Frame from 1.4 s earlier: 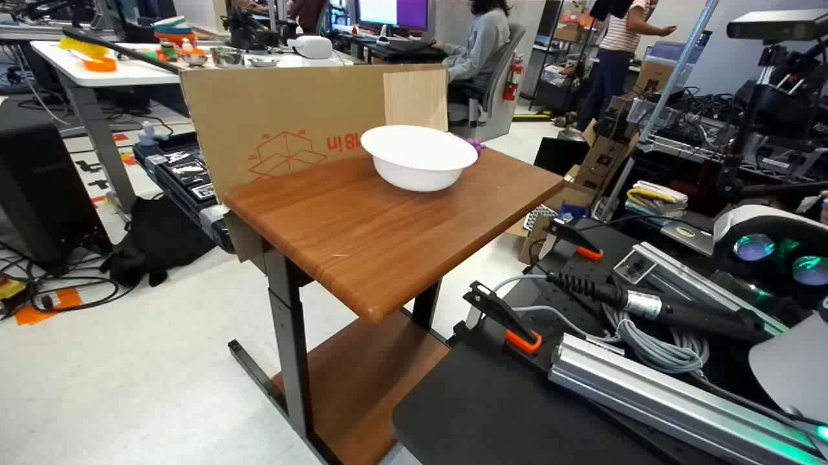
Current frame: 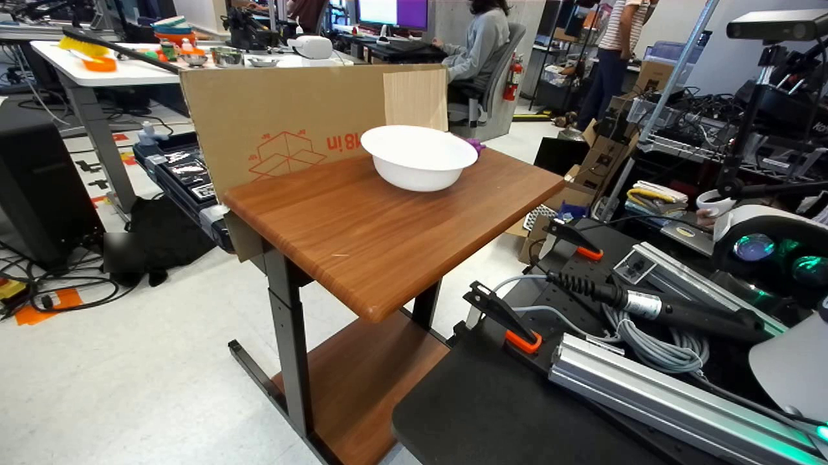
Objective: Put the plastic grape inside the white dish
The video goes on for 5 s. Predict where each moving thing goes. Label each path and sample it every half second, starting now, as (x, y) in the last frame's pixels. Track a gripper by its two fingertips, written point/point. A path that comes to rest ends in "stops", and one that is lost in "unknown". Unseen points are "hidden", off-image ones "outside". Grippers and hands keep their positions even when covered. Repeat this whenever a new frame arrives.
purple plastic grape bunch: (468, 147) (468, 147) (468, 147) (468, 147) (468, 147) (468, 147) (468, 147) (469, 147) (470, 147) (468, 136) (447, 106)
gripper: (561, 28)/(571, 36) (537, 45)/(533, 45) (502, 75)/(491, 78) (488, 92)/(483, 98) (481, 95)/(476, 102) (487, 121)/(483, 128) (495, 130)/(490, 137) (480, 142)/(472, 150) (474, 149)/(469, 155) (474, 145)/(469, 149) (448, 102)/(443, 107)

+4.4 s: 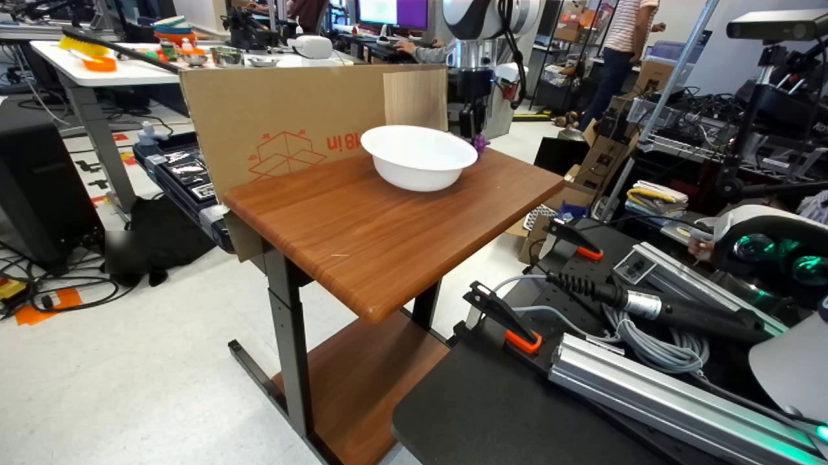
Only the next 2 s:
purple plastic grape bunch: (472, 143) (452, 106) (430, 119) (413, 139) (409, 158)
gripper: (475, 148)/(470, 152) (455, 109)/(450, 114) (423, 110)/(419, 115) (421, 145)/(418, 150) (441, 142)/(437, 155)

